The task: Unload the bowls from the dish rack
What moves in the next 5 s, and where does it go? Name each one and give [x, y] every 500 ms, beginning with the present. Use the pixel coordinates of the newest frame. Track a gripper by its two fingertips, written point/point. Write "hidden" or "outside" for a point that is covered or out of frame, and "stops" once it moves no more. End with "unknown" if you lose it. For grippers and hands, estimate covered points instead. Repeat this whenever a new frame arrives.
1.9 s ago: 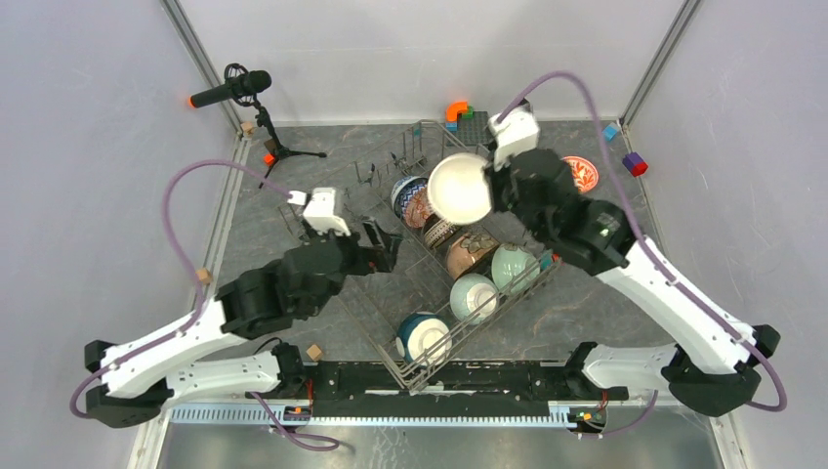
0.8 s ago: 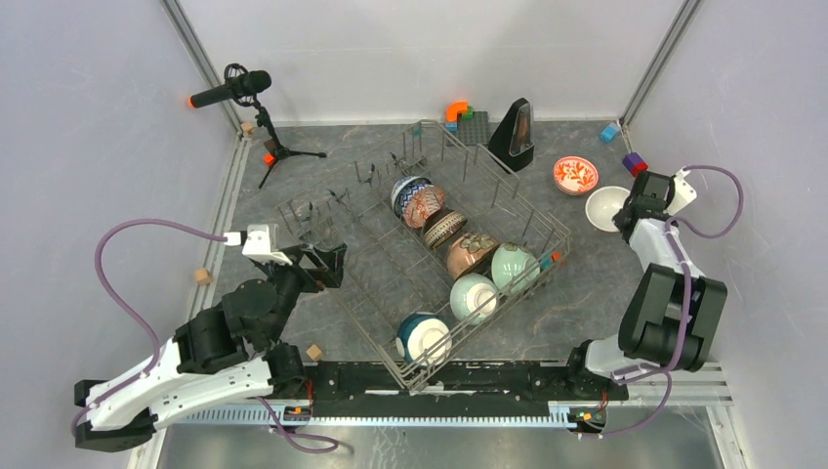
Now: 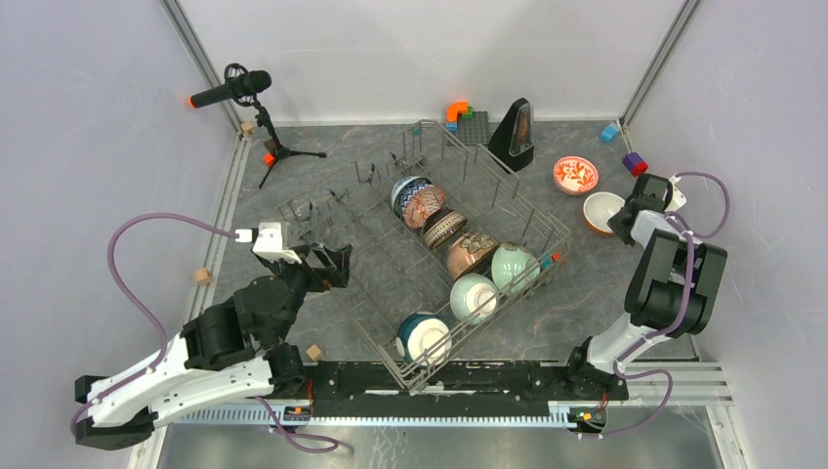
red patterned bowl with blue zigzag outside: [420, 203] [420, 203] [420, 203] [420, 203] [420, 203] [420, 203] [409, 201] [385, 194] [378, 182] stops
wire dish rack: [423, 254] [423, 254] [423, 254] [423, 254] [423, 254] [423, 254] [412, 250] [392, 239] [389, 226] stops
blue and white floral bowl: [409, 196] [409, 196] [409, 196] [409, 196] [409, 196] [408, 196] [396, 194] [369, 188] [361, 178] stops
dark patterned bowl: [444, 228] [444, 228] [444, 228] [444, 228] [444, 228] [443, 228] [433, 224] [412, 212] [407, 197] stops
brown floral bowl: [472, 255] [472, 255] [472, 255] [472, 255] [472, 255] [472, 255] [463, 248] [445, 230] [440, 211] [443, 206] [445, 206]
pale green bowl: [515, 268] [515, 268] [515, 268] [515, 268] [515, 268] [515, 268] [506, 259] [489, 233] [484, 209] [487, 204] [488, 203]
pale green bowl with white base: [475, 298] [475, 298] [475, 298] [475, 298] [475, 298] [474, 298] [469, 290] [459, 269] [460, 246] [464, 241] [466, 241]
teal and white bowl: [423, 338] [423, 338] [423, 338] [423, 338] [423, 338] [423, 338] [423, 334] [422, 320] [428, 303] [435, 298] [437, 298]
robot's left gripper: [312, 244]/[350, 244] [312, 245]/[350, 245] [301, 246]/[341, 244] [302, 260]/[342, 254] [293, 269]/[327, 254] [315, 262]/[317, 261] [311, 267]/[311, 267] [304, 268]/[304, 268] [312, 258]/[312, 258] [320, 258]/[321, 256] [314, 290]/[337, 269]
robot's right gripper: [618, 230]/[623, 234] [617, 209]/[636, 226] [585, 155]/[609, 173] [545, 217]/[571, 225] [535, 236]/[560, 240] [534, 234]/[555, 237] [533, 226]/[543, 230] [508, 186]/[518, 188] [502, 161]/[510, 163] [493, 153]/[517, 156] [502, 161]/[537, 162]

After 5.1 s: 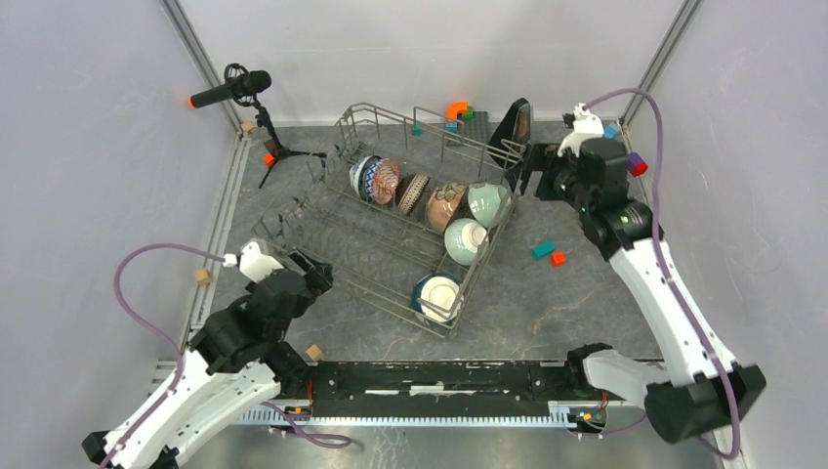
red patterned bowl with blue zigzag outside: [382, 180] [382, 180] [382, 180] [382, 180] [381, 183] [380, 188] [380, 190] [380, 191] [380, 192] [380, 194] [375, 198]
wire dish rack: [393, 224] [393, 224] [393, 224] [393, 224] [396, 224] [401, 224] [401, 224] [401, 224] [401, 224] [407, 223] [413, 220]
blue and white floral bowl: [365, 178] [365, 178] [365, 178] [365, 178] [364, 180] [362, 186] [362, 187] [361, 189] [361, 189] [360, 192] [356, 199]
pale green bowl: [488, 203] [488, 203] [488, 203] [488, 203] [489, 202] [492, 199] [492, 199] [492, 198] [492, 198] [491, 191] [484, 176]
pale green bowl with white base: [466, 241] [466, 241] [466, 241] [466, 241] [470, 240] [476, 238] [477, 238] [478, 238] [479, 238] [482, 232] [485, 217]
teal and white bowl: [437, 298] [437, 298] [437, 298] [437, 298] [445, 298] [460, 299] [462, 299] [464, 299] [464, 299] [475, 293] [493, 277]
robot's left gripper: [302, 286]/[329, 266] [271, 224]/[312, 217] [253, 201]/[290, 191] [267, 198]/[295, 194] [276, 203]/[276, 203] [279, 225]/[279, 225] [292, 251]/[292, 251] [277, 256]/[293, 244] [267, 216]/[300, 203] [281, 221]/[291, 219] [298, 243]/[298, 243]
robot's right gripper: [508, 173]/[543, 173] [510, 232]/[539, 225] [505, 261]/[530, 252] [505, 264]/[530, 254] [505, 261]/[530, 250] [505, 253]/[532, 244] [503, 246]/[531, 243] [515, 223]/[545, 218] [511, 233]/[541, 225] [509, 235]/[540, 225] [500, 231]/[530, 222]

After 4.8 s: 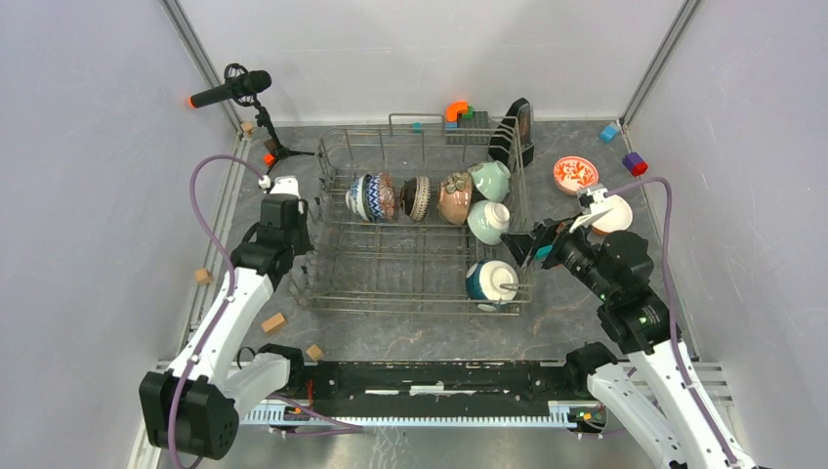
pale green bowl: [489, 180] [475, 170] stops
robot's left gripper: [297, 237]/[297, 237] [292, 254]/[300, 251] [269, 241]/[302, 222] [284, 225]/[316, 208] [285, 247]/[315, 229] [291, 248]/[319, 230] [295, 248]/[322, 231] [295, 248]/[322, 231] [295, 248]/[321, 231] [284, 253]/[309, 233] [283, 254]/[309, 234]
robot's right gripper: [502, 233]/[532, 224] [501, 223]/[531, 214] [492, 195]/[518, 181] [401, 186]/[434, 167] [395, 188]/[418, 178] [361, 193]/[378, 185] [358, 197]/[371, 191] [358, 199]/[367, 196] [362, 202]/[362, 202] stops

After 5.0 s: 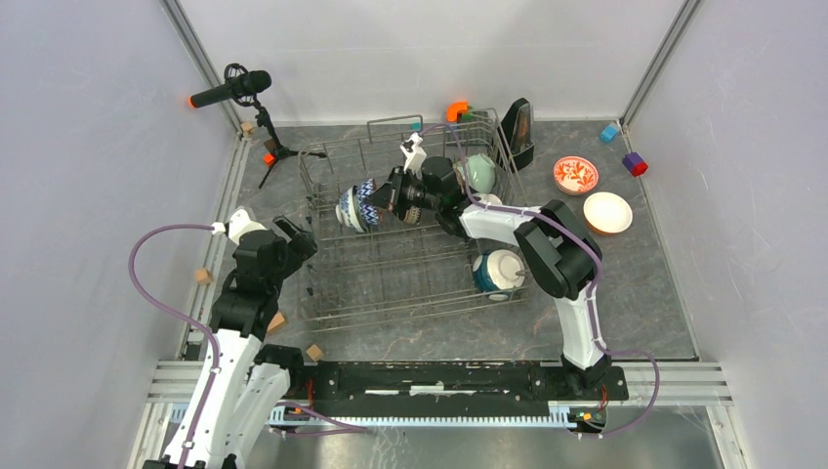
red patterned bowl with blue zigzag outside: [369, 203] [370, 206] [372, 208] [372, 201] [375, 184] [387, 167] [420, 215] [442, 259] [446, 286] [432, 294] [421, 299]
robot's left gripper: [283, 254]/[309, 234] [286, 255]/[309, 235] [300, 246]/[304, 243] [301, 245]/[305, 242] [301, 245]/[305, 242] [278, 248]/[307, 226] [305, 204]/[329, 186] [343, 217]/[371, 217] [376, 250]/[411, 269] [384, 254]/[415, 278] [391, 273]/[403, 284]
robot's right gripper: [365, 200]/[365, 200] [366, 202]/[366, 202] [370, 205]/[370, 205] [372, 203]/[372, 203] [375, 172]/[375, 172] [384, 175]/[384, 175] [406, 230]/[406, 230] [443, 301]/[443, 301] [442, 313]/[442, 313] [435, 320]/[435, 320] [420, 322]/[420, 322]

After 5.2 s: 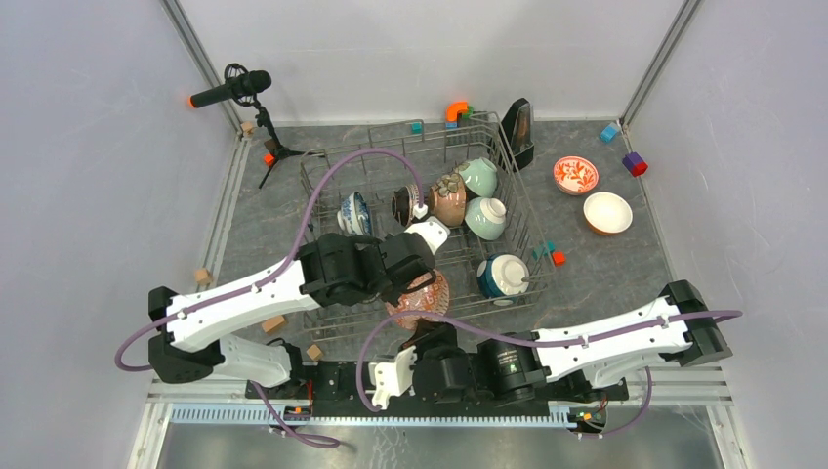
red patterned bowl with blue zigzag outside: [418, 298] [414, 292] [397, 272] [378, 263] [364, 259] [368, 259] [371, 260] [375, 260] [403, 229] [501, 156] [599, 164]
robot's left gripper: [396, 277]/[398, 280] [400, 280]/[401, 281] [384, 267]/[385, 267] [341, 258]/[342, 258] [345, 264]/[346, 264] [346, 265]/[347, 264] [349, 267]/[351, 267] [351, 267]/[354, 266] [341, 262]/[376, 249] [299, 243]/[333, 234] [297, 251]/[333, 244]
robot's right gripper: [418, 321]/[418, 321] [419, 327]/[418, 315] [397, 345]/[406, 297] [395, 230]/[427, 208] [383, 250]/[409, 232] [388, 246]/[399, 238] [390, 244]/[394, 242] [394, 242]/[394, 242] [406, 240]/[406, 240] [545, 135]/[545, 135] [633, 181]/[633, 181]

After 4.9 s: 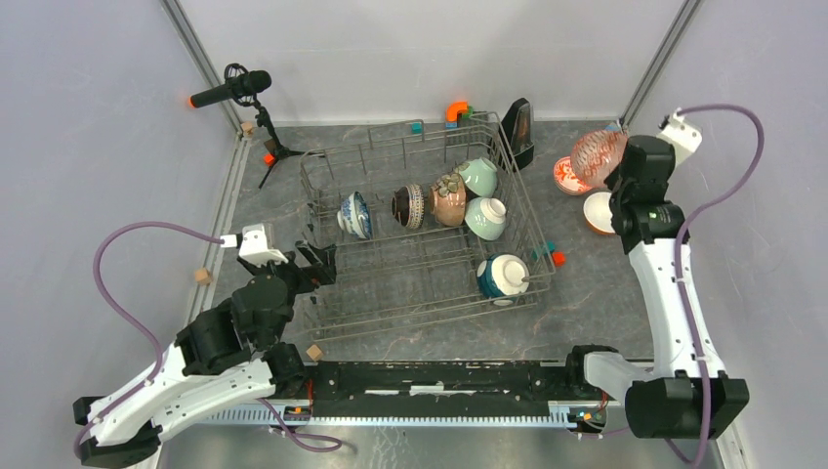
red patterned bowl with blue zigzag outside: [599, 158] [600, 209] [601, 256] [604, 254] [597, 250] [591, 247] [590, 248] [591, 252] [593, 253] [600, 250] [601, 249]
robot's left gripper: [296, 251]/[333, 244] [303, 252]/[340, 248] [309, 254]/[346, 250] [309, 254]/[346, 251] [309, 254]/[346, 251] [311, 255]/[349, 252] [312, 257]/[350, 254] stops
robot's right gripper: [631, 170]/[631, 170] [619, 260]/[619, 260] [616, 275]/[616, 275] [618, 274]/[619, 275] [609, 250]/[623, 273] [619, 167]/[643, 191] [605, 216]/[631, 238] [612, 259]/[630, 277] [613, 263]/[619, 270] [618, 265]/[618, 265] [611, 271]/[611, 271]

